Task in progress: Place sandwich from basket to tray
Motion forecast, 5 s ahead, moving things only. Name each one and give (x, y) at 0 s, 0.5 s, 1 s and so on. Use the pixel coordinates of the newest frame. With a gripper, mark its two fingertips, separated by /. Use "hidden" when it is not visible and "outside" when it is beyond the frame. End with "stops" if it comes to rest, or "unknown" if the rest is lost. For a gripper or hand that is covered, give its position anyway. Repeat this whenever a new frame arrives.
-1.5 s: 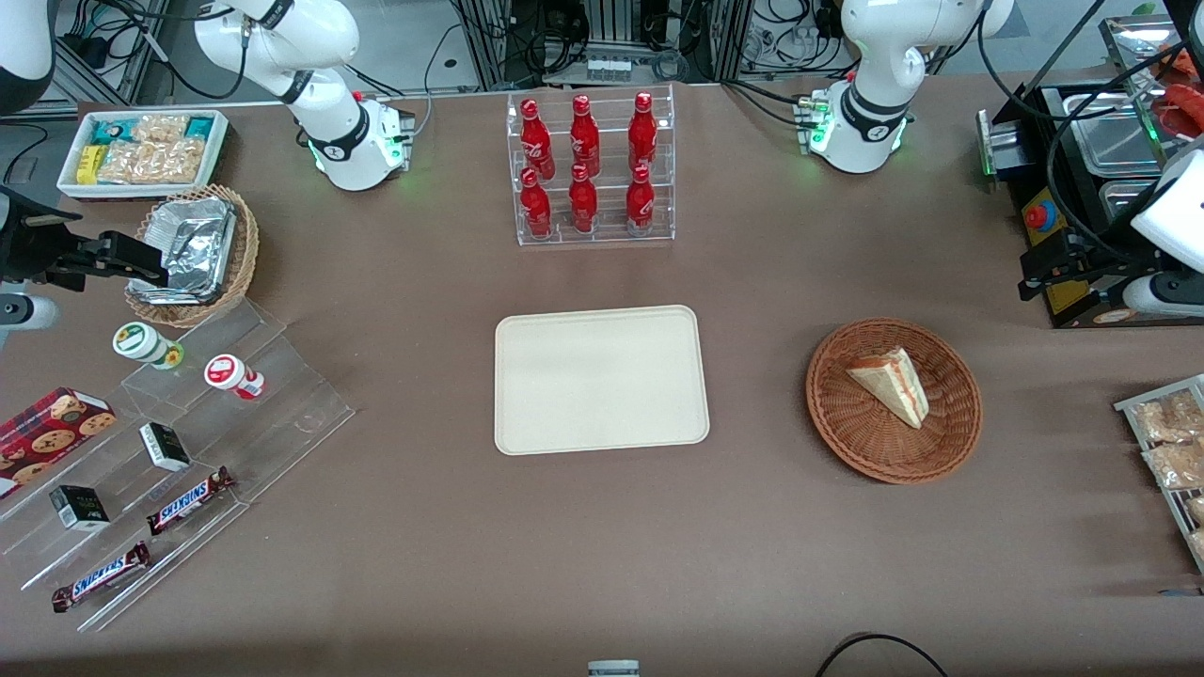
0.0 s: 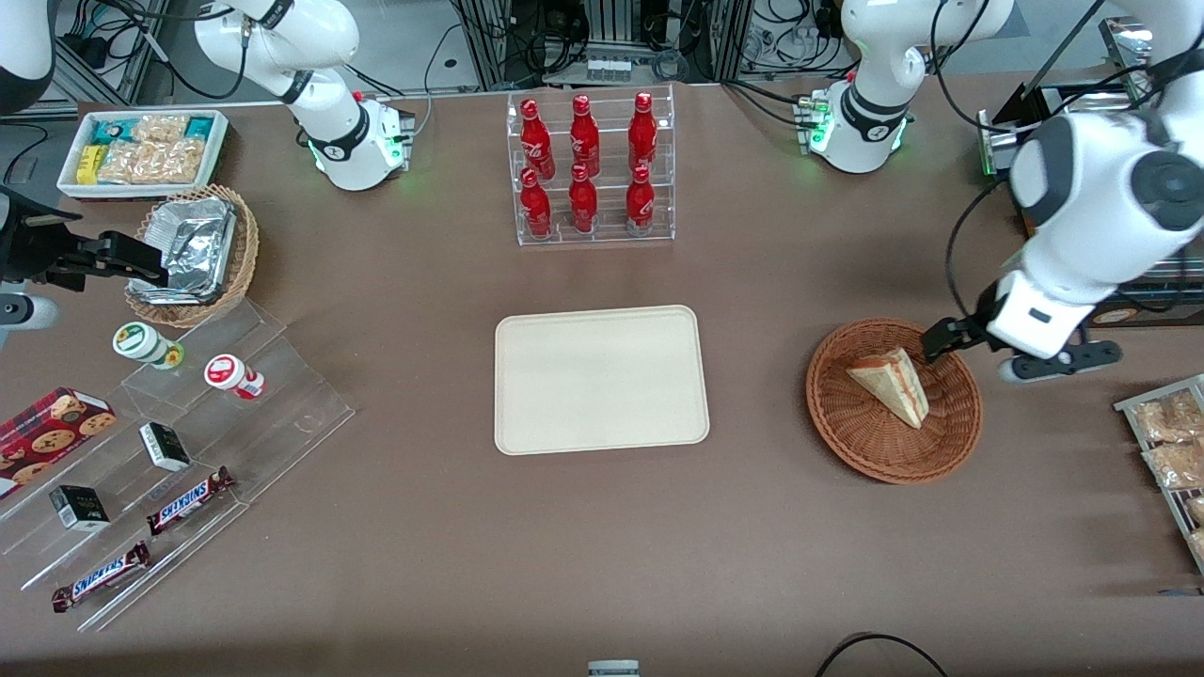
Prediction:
triangular sandwich: (892, 385) (892, 385) (892, 385) (892, 387) (892, 388) (892, 389) (884, 383) (816, 369) (704, 367) (636, 368) (611, 371)
gripper: (931, 357)/(989, 346) (885, 373)/(932, 354) (873, 374)/(916, 356) (876, 374)/(918, 355) (874, 379)/(913, 361) (885, 383)/(899, 376) (891, 364)/(899, 361) (809, 349)/(819, 347) (693, 336)/(703, 335) (632, 346)/(641, 346) (596, 349)/(604, 350)

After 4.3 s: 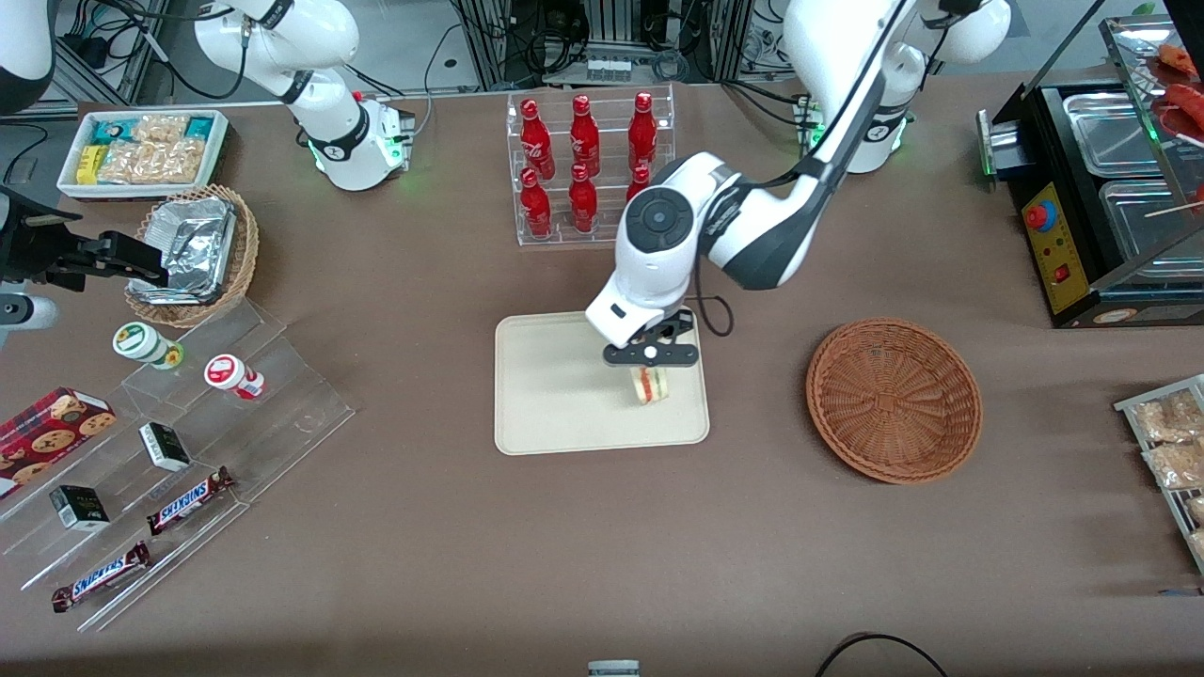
triangular sandwich: (647, 367) (613, 371) (607, 373) stops
gripper: (641, 341)/(650, 341) (606, 349)/(614, 350) (597, 356)/(606, 357) (594, 356)/(611, 358) (580, 349)/(632, 351) (651, 343)/(712, 336) (787, 309)/(856, 308) (895, 287)/(969, 295) (964, 262)/(1042, 268) (1022, 271)/(1101, 270) (1032, 271)/(1112, 269)

